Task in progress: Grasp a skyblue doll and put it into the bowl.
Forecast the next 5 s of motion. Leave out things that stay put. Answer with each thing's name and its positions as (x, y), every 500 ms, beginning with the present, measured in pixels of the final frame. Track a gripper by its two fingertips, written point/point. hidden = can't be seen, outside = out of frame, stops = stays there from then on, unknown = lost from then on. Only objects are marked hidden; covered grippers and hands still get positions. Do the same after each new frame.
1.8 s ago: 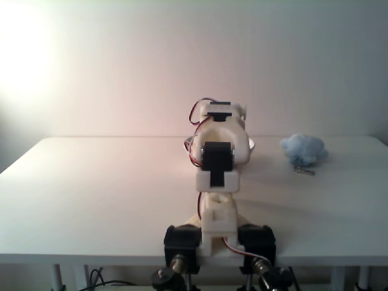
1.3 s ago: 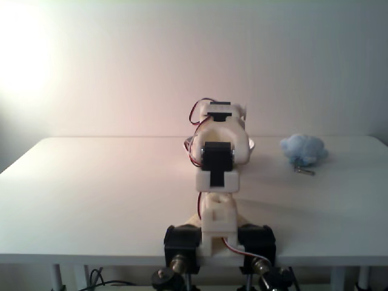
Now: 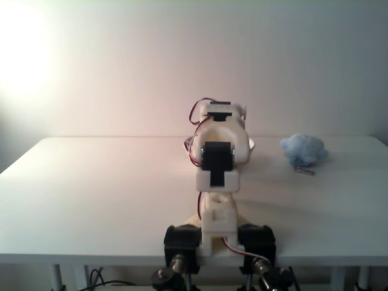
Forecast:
white robot gripper: (226, 164)/(218, 164) (227, 154)/(217, 154) (228, 140)/(198, 129) (231, 115)/(173, 91) (233, 49)/(172, 39) (248, 54)/(194, 46) (267, 77)/(221, 67) (285, 100)/(249, 88) (300, 122)/(263, 112) (315, 145)/(274, 136) (321, 154)/(284, 146)

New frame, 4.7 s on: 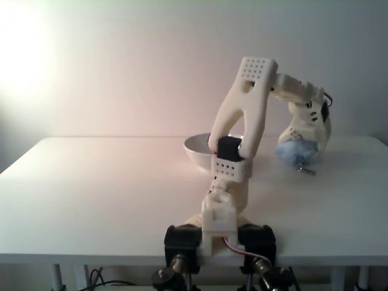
sky-blue plush doll: (298, 151) (302, 150) (306, 148) (310, 147) (294, 95) (269, 52) (222, 55) (218, 85) (217, 109) (218, 124) (225, 128)
white robot gripper: (321, 154)/(279, 145) (321, 153)/(287, 147) (320, 152)/(296, 148) (319, 152)/(304, 149) (302, 94)/(287, 93) (276, 47)/(261, 46) (230, 49)/(214, 49) (227, 83)/(211, 83) (226, 109)/(210, 109) (227, 125)/(211, 125) (235, 130)/(216, 129)

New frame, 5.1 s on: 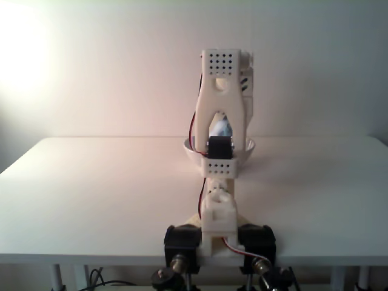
sky-blue plush doll: (227, 128) (225, 133) (222, 138) hidden hidden hidden hidden hidden hidden hidden hidden
white robot gripper: (237, 131)/(218, 130) (235, 132)/(212, 128) (233, 133)/(206, 126) (232, 126)/(197, 116) (231, 117)/(187, 105) (231, 109)/(177, 94) (229, 121)/(186, 109) (228, 138)/(200, 131) (227, 154)/(214, 153) (227, 158)/(216, 158) (227, 158)/(216, 158)

